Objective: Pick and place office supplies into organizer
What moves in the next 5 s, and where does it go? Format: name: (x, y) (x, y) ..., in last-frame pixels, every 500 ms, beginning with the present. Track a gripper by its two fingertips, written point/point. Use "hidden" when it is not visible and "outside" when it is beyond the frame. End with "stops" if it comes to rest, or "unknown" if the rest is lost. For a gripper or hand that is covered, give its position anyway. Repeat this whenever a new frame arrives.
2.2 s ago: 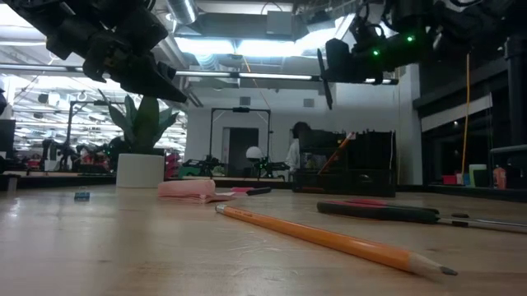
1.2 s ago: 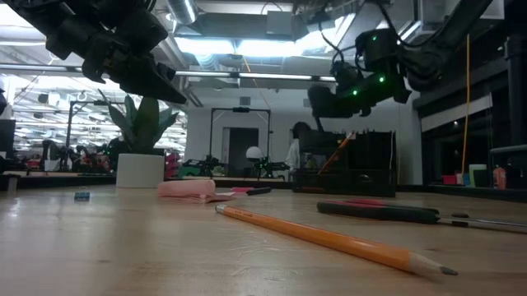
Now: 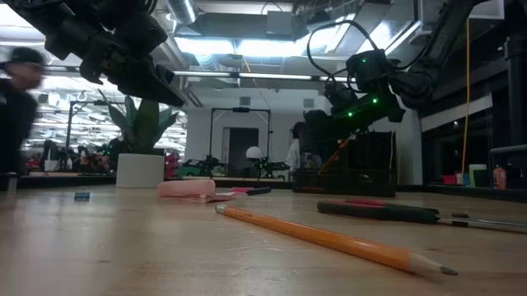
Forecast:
robot's left gripper: (181, 104)/(181, 104) (181, 104)/(181, 104) (179, 105)/(179, 105) (125, 105)/(125, 105) (109, 107)/(109, 106) (88, 134)/(87, 128) (88, 155)/(85, 148) (80, 171)/(77, 164) (79, 184)/(77, 178) (81, 190)/(77, 184) (82, 189)/(79, 184)
robot's right gripper: (312, 137)/(315, 137) (310, 130)/(316, 129) (305, 104)/(306, 104) (288, 105)/(288, 105) (281, 104)/(282, 104) (278, 109)/(278, 109) (275, 96)/(275, 96) (274, 86)/(274, 86) stops

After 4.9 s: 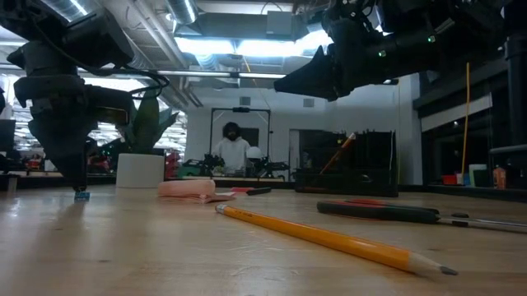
small blue pencil sharpener: (82, 196) (82, 196) (81, 196) (81, 196) (83, 196) (83, 196) (87, 192) (108, 168) (163, 114) (214, 76) (238, 76)
robot's left gripper: (82, 189)/(79, 184) (81, 188)/(79, 185) (82, 188)/(80, 185) (82, 194)/(80, 191) (84, 194)/(81, 191) (85, 194)/(82, 191) (87, 192)/(87, 192) (104, 165)/(104, 165) (179, 94)/(179, 93) (218, 71)/(218, 71) (244, 81)/(244, 81)
robot's right gripper: (274, 87)/(274, 87) (274, 87)/(274, 87) (274, 87)/(274, 87) (274, 88)/(275, 88) (275, 89)/(275, 89) (275, 89)/(275, 89) (275, 89)/(275, 89) (275, 90)/(275, 90) (273, 80)/(273, 80) (271, 68)/(271, 68) (270, 75)/(272, 73)

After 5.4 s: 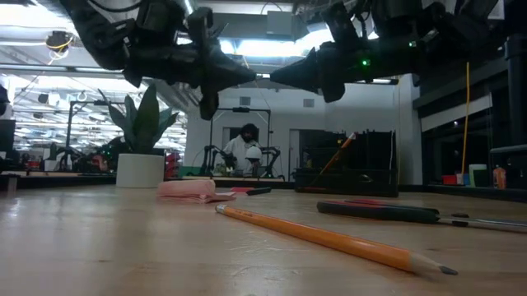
small blue pencil sharpener: (257, 76) (264, 76) (269, 77) (269, 77) (269, 77) (269, 77) (269, 78) (269, 79) (271, 82) (278, 97) (283, 115)
robot's left gripper: (255, 76)/(255, 76) (267, 76)/(267, 76) (268, 76)/(268, 75) (268, 74)/(268, 74) (268, 75)/(268, 75) (268, 75)/(268, 75) (268, 75)/(268, 74) (262, 83)/(262, 72) (254, 70)/(254, 68) (230, 73)/(230, 73) (208, 83)/(208, 83)
robot's right gripper: (270, 78)/(274, 75) (265, 77)/(269, 74) (266, 81)/(270, 77) (267, 82)/(270, 79) (266, 79)/(270, 76) (267, 78)/(269, 77) (267, 78)/(269, 77) (267, 80)/(269, 79) (270, 83)/(272, 82) (277, 99)/(279, 98) (283, 118)/(285, 118)

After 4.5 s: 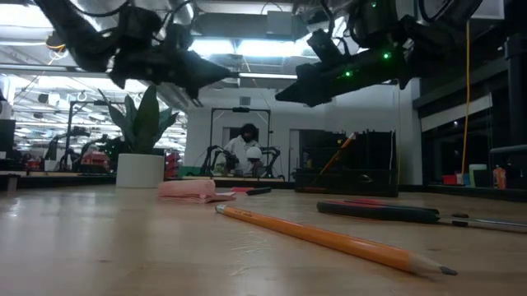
small blue pencil sharpener: (278, 97) (283, 115) (302, 119) (309, 126) hidden hidden hidden hidden hidden hidden hidden
robot's left gripper: (230, 73)/(230, 73) (208, 83)/(208, 83) (205, 93)/(205, 93) (204, 96)/(204, 96) (203, 99)/(203, 99) (203, 100)/(203, 100) (203, 100)/(203, 100) (203, 100)/(203, 100) (203, 100)/(203, 100) (203, 101)/(203, 101) (200, 107)/(200, 107)
robot's right gripper: (277, 99)/(279, 98) (283, 118)/(285, 118) (299, 117)/(302, 117) (307, 135)/(310, 135) (310, 160)/(313, 160) (311, 163)/(315, 163) (313, 168)/(316, 167) (310, 168)/(318, 166) (301, 159)/(307, 157) (268, 130)/(270, 130) (276, 129)/(277, 129)

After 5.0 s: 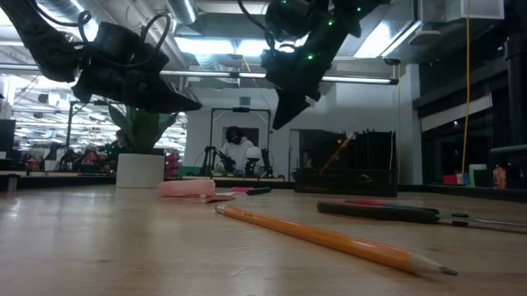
robot's left gripper: (200, 107)/(200, 107) (194, 111)/(194, 111) (184, 87)/(184, 87) (158, 82)/(158, 82) (153, 80)/(153, 80) stops
robot's right gripper: (276, 129)/(277, 129) (286, 129)/(286, 129) (295, 121)/(295, 121) (290, 127)/(290, 127) (303, 138)/(304, 139) (337, 150)/(343, 155) (338, 170)/(345, 174) (348, 200)/(355, 201) (345, 202)/(352, 202) (348, 213)/(355, 210) (348, 214)/(354, 211)

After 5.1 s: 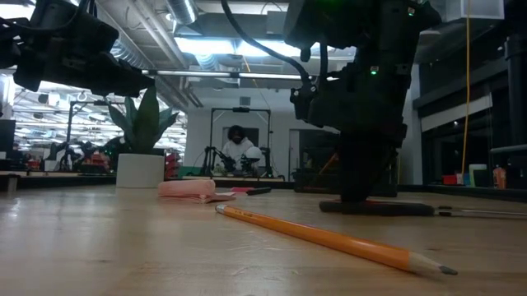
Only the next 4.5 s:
red and black scissors: (409, 209) (408, 208) (395, 188) (377, 157) (348, 97) (329, 90) (310, 83) (306, 86) (311, 91) (306, 136)
robot's right gripper: (348, 214)/(353, 211) (349, 214)/(352, 211) (334, 198)/(337, 197) (314, 141)/(317, 142) (306, 75)/(310, 75) (275, 49)/(278, 50) (282, 50)/(285, 51) (300, 64)/(303, 65) (305, 66)/(308, 67) (305, 75)/(306, 75)

